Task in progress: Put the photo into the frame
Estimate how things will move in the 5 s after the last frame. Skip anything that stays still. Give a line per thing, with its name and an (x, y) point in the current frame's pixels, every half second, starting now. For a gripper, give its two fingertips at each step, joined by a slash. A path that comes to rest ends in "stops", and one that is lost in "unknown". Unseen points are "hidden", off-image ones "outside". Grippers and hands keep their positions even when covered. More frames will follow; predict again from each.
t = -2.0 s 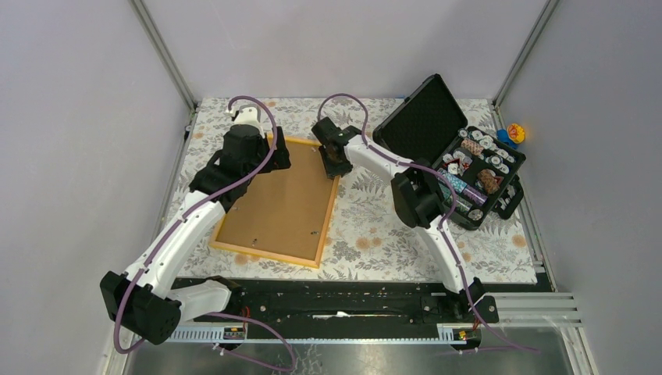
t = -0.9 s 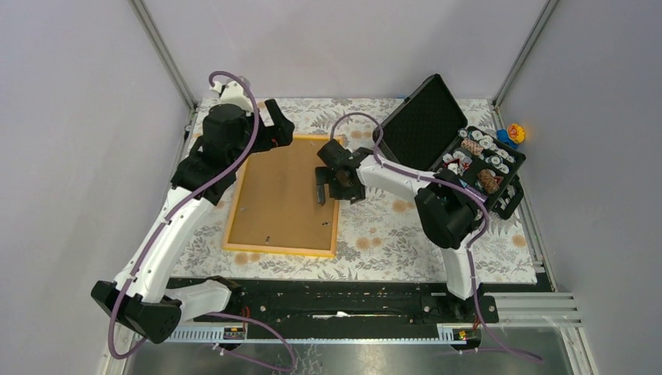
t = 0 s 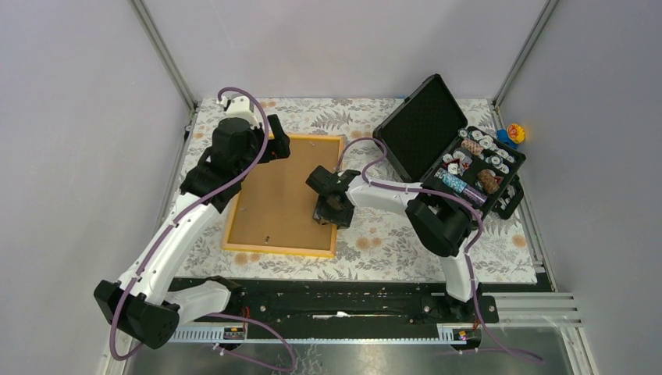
wooden picture frame: (287, 193) (286, 193) (286, 193) (286, 191) (286, 191) (288, 190) (295, 184) (298, 178) stops
robot's left gripper: (256, 143)/(288, 138) (255, 142)/(287, 138) (255, 142)/(287, 138) (255, 142)/(287, 137) (255, 143)/(286, 138) (255, 143)/(286, 138) (255, 143)/(286, 138) (242, 143)/(274, 136) stops
robot's right gripper: (321, 221)/(338, 226) (327, 223)/(337, 225) (327, 225)/(337, 225) (332, 224)/(339, 221) (329, 218)/(343, 210) (334, 227)/(347, 221) (355, 208)/(358, 205) (352, 177)/(366, 160) (336, 212)/(363, 213) (321, 218)/(346, 225) (327, 214)/(338, 216)

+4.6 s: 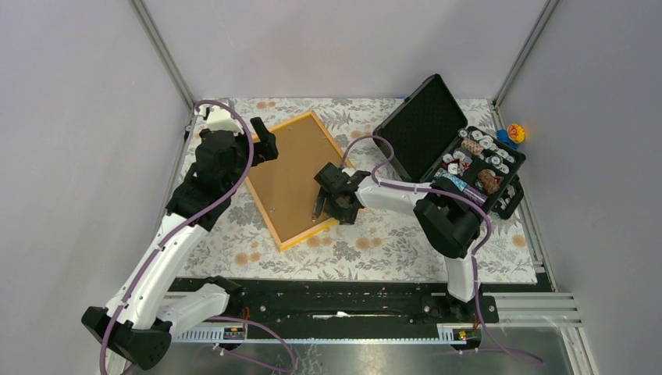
wooden picture frame: (300, 176) (298, 175) (298, 173) (299, 172) (299, 172) (295, 175) (287, 183) (281, 195) (278, 201) stops
robot's left gripper: (240, 142)/(273, 135) (240, 142)/(273, 135) (240, 142)/(273, 135) (242, 142)/(274, 135) (242, 142)/(274, 135) (242, 142)/(274, 135) (248, 143)/(281, 137) (261, 149)/(291, 141) (267, 165)/(295, 155) (262, 160)/(291, 150) (252, 146)/(282, 138)
robot's right gripper: (319, 215)/(341, 222) (332, 208)/(343, 209) (348, 194)/(367, 190) (338, 200)/(360, 196) (335, 200)/(358, 196) (342, 199)/(356, 197) (345, 193)/(348, 193) (339, 198)/(363, 195) (344, 207)/(371, 205) (343, 205)/(370, 205) (319, 209)/(345, 216)

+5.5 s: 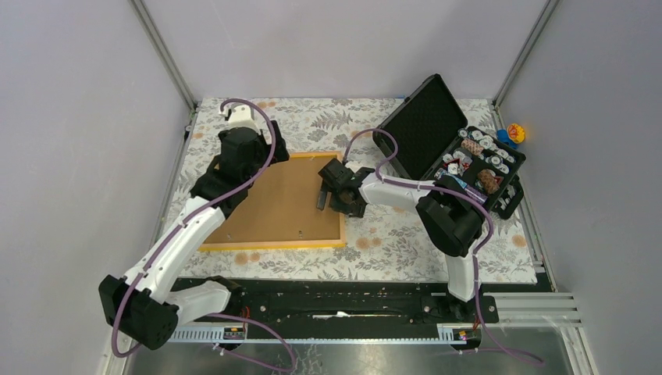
wooden picture frame: (274, 200) (277, 200) (286, 192) (288, 191) (287, 190) (285, 188) (282, 186) (281, 185) (281, 186) (280, 188) (282, 192)
robot's right gripper: (324, 208)/(350, 214) (343, 212)/(350, 211) (351, 179)/(355, 176) (344, 181)/(368, 174) (330, 208)/(354, 207) (328, 201)/(352, 200) (325, 191)/(351, 192) (330, 186)/(349, 188) (334, 185)/(349, 187) (337, 178)/(348, 176) (336, 170)/(357, 163)

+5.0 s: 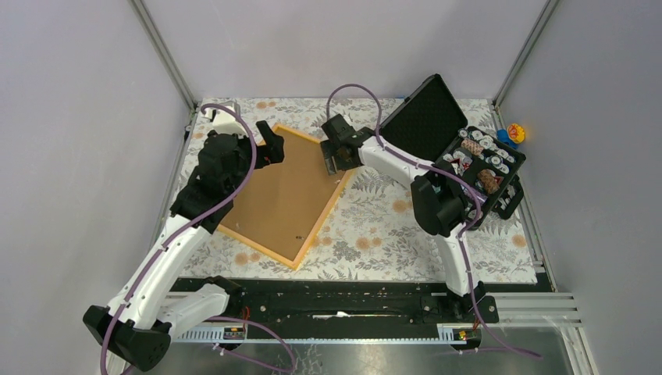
wooden picture frame: (282, 193) (282, 193) (282, 193) (296, 192) (303, 192) (303, 192) (302, 192) (298, 190) stops
robot's left gripper: (250, 143)/(281, 137) (258, 119)/(287, 110) (250, 127)/(280, 121) (247, 127)/(279, 121) (249, 127)/(280, 121) (253, 129)/(284, 123) (252, 129)/(284, 123) (253, 129)/(284, 124) (254, 129)/(285, 124) (261, 131)/(292, 126) (263, 132)/(294, 128)
robot's right gripper: (335, 171)/(358, 164) (331, 188)/(353, 188) (335, 189)/(343, 188) (346, 178)/(354, 175) (347, 170)/(366, 169) (348, 163)/(362, 167) (352, 165)/(359, 167) (348, 162)/(353, 162) (332, 148)/(350, 146) (337, 199)/(362, 197) (335, 209)/(359, 215)

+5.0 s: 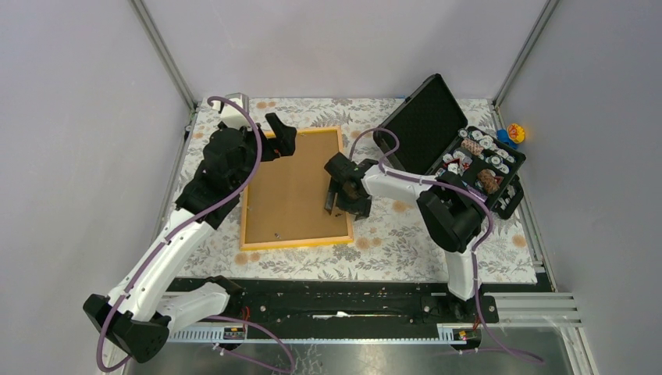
robot's right gripper: (332, 212)/(356, 217) (334, 214)/(356, 218) (337, 213)/(352, 215) (342, 214)/(350, 215) (344, 212)/(351, 210) (344, 207)/(351, 205) (345, 206)/(351, 205) (344, 203)/(358, 199) (349, 205)/(363, 201) (345, 209)/(360, 204) (352, 199)/(352, 199)

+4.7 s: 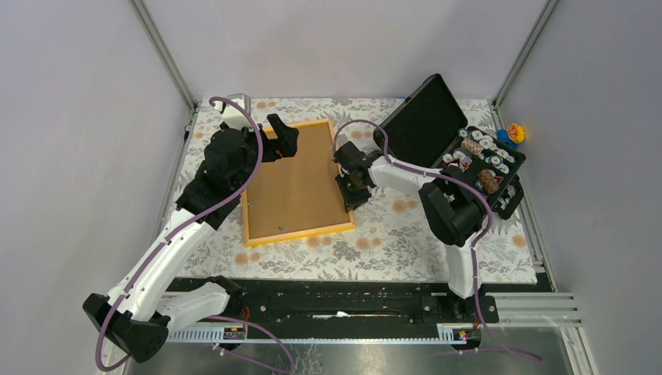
wooden picture frame: (293, 180) (289, 179) (286, 179) (284, 178) (284, 178) (279, 190) (277, 206) stops
robot's right gripper: (348, 210)/(352, 209) (346, 181)/(347, 181) (347, 167)/(366, 154) (332, 203)/(354, 208) (325, 202)/(342, 211) (330, 205)/(333, 206) (342, 194)/(345, 194) (343, 197)/(358, 194) (344, 212)/(361, 211) (335, 210)/(352, 210) (340, 214)/(349, 213)

